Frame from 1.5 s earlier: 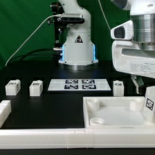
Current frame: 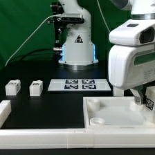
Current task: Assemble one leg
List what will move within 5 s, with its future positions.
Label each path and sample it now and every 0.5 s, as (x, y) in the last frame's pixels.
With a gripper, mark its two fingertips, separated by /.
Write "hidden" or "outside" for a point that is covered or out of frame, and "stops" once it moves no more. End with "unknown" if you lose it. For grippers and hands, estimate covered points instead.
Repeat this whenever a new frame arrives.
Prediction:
gripper: (143, 103)/outside (148, 101)/outside (146, 100)/outside (146, 99)/outside (152, 97)/outside (153, 96)/outside (145, 97)/outside (143, 100)/outside (142, 103)/outside (147, 102)/outside (146, 101)/outside

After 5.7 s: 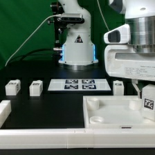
gripper: (146, 99)/outside (153, 98)/outside (148, 96)/outside (141, 100)/outside (138, 104)/outside (137, 106)/outside (143, 104)/(154, 100) (143, 103)/outside (143, 102)/outside (147, 100)/outside (147, 98)/outside

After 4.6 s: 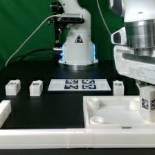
gripper: (149, 100)/outside (145, 98)/outside (141, 99)/outside (139, 103)/outside (138, 104)/outside (145, 103)/outside (144, 102)/outside (146, 101)/outside (154, 99)/outside (151, 97)/outside (144, 99)/outside

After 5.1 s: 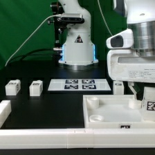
gripper: (143, 100)/outside (138, 103)/outside (139, 104)/outside (145, 103)/outside (144, 102)/outside (148, 101)/outside (154, 100)/outside (154, 99)/(154, 105) (149, 97)/outside (140, 100)/outside (136, 103)/outside

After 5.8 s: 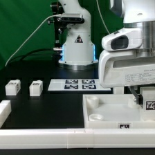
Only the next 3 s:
gripper: (142, 104)/outside (142, 104)/outside (143, 102)/outside (147, 100)/(154, 105) (149, 100)/(148, 105) (147, 99)/(145, 104) (149, 97)/(147, 108)

